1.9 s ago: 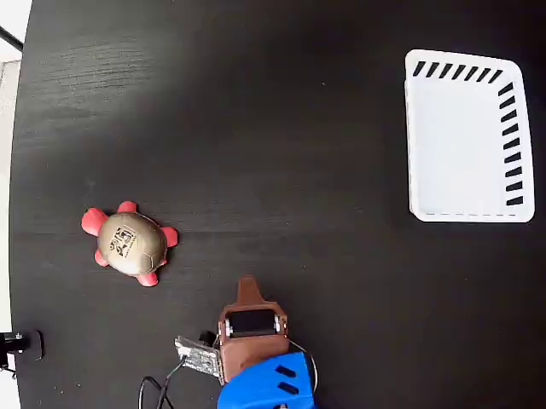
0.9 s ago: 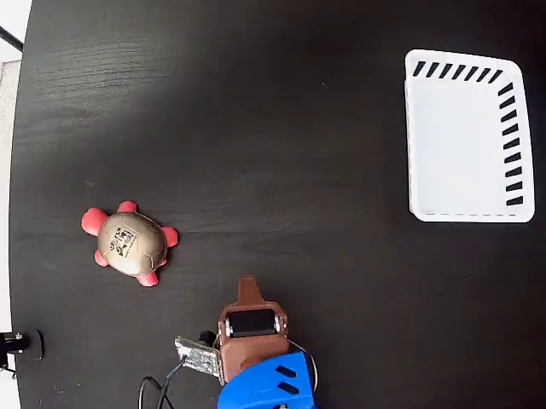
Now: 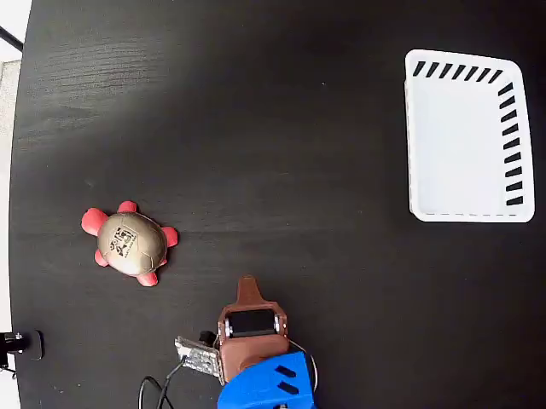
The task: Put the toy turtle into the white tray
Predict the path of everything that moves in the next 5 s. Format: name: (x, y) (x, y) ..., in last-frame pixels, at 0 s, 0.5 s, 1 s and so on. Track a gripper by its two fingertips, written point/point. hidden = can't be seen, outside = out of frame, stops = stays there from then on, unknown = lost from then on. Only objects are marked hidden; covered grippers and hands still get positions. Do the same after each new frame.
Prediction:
brown robot gripper: (247, 276)/(247, 279) (221, 260)/(221, 264) (164, 262)/(163, 266) (112, 267)/(109, 271) (107, 269)/(104, 274) (102, 270)/(98, 276) (112, 248)/(99, 274) (125, 223)/(101, 269) (139, 205)/(104, 265) (144, 201)/(107, 264) (148, 206)/(110, 266)

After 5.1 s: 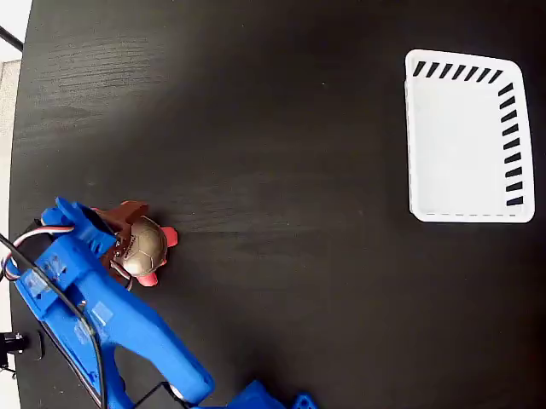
red toy turtle with gold shell: (131, 243) (131, 243) (131, 243) (132, 243) (136, 243) (161, 222) (224, 184) (346, 158) (436, 146) (466, 140) (469, 138)
brown robot gripper: (148, 206)/(111, 267) (154, 208)/(115, 268) (156, 213)/(118, 269) (155, 220)/(119, 267) (156, 219)/(122, 265) (179, 190)/(151, 245) (244, 146)/(228, 209) (370, 123)/(347, 186) (461, 124)/(428, 170) (491, 127)/(455, 161) (492, 126)/(457, 159)

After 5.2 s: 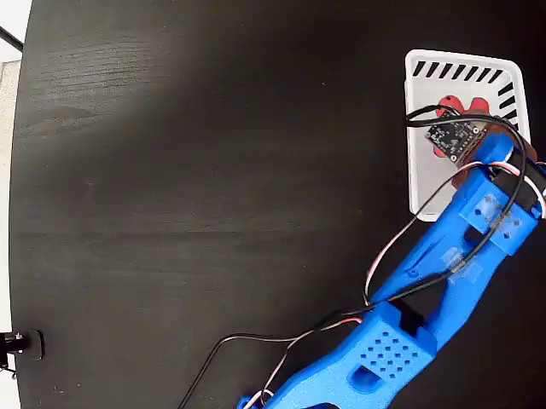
brown robot gripper: (493, 125)/(458, 158) (492, 126)/(456, 159) (495, 127)/(457, 160) (501, 130)/(459, 160) (502, 131)/(458, 159) (504, 132)/(458, 159) (489, 121)/(444, 154) (426, 115)/(391, 157) (254, 180)/(252, 200) (250, 247)/(250, 253) (258, 273)/(258, 277)

